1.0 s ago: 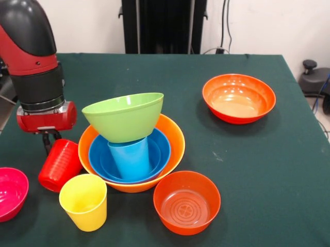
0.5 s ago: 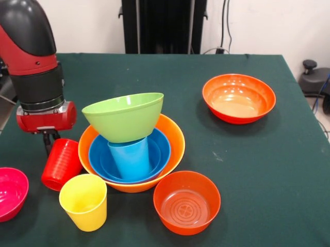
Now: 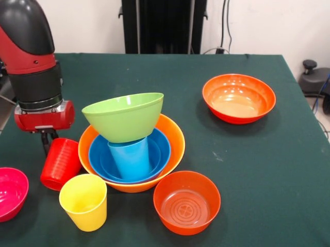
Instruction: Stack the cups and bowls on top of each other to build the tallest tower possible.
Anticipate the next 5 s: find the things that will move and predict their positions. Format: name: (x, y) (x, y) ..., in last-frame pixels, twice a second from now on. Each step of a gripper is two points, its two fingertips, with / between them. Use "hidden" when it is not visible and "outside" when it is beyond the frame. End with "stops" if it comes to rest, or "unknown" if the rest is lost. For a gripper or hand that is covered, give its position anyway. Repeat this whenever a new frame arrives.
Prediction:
red plastic cup: (61, 164) (57, 154) (54, 122) (63, 103) (71, 85) (75, 76) (81, 69) (96, 67) (118, 68) (126, 74) (119, 101)
gripper: (58, 157)/(58, 157) (52, 141)/(52, 141) (50, 117)/(50, 117) (60, 94)/(60, 94) (66, 79)/(66, 79) (66, 76)/(66, 76) (71, 69)/(71, 69) (89, 70)/(89, 70) (109, 70)/(109, 70) (123, 65)/(115, 69) (130, 62)/(110, 72)

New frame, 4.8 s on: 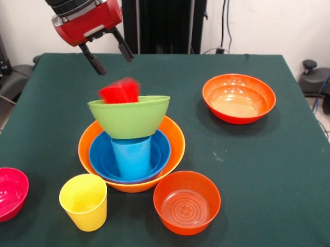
red plastic cup: (121, 100) (117, 103) stops
green plastic bowl: (130, 116) (126, 117) stops
gripper: (126, 64)/(112, 71) (130, 62)/(110, 72) (133, 62)/(113, 73) (127, 65)/(106, 75) (112, 68)/(89, 79) (93, 71)/(68, 82) (75, 100)/(50, 109) (71, 139)/(48, 145) (73, 161)/(51, 164) (75, 169)/(54, 171) (74, 174)/(53, 176)

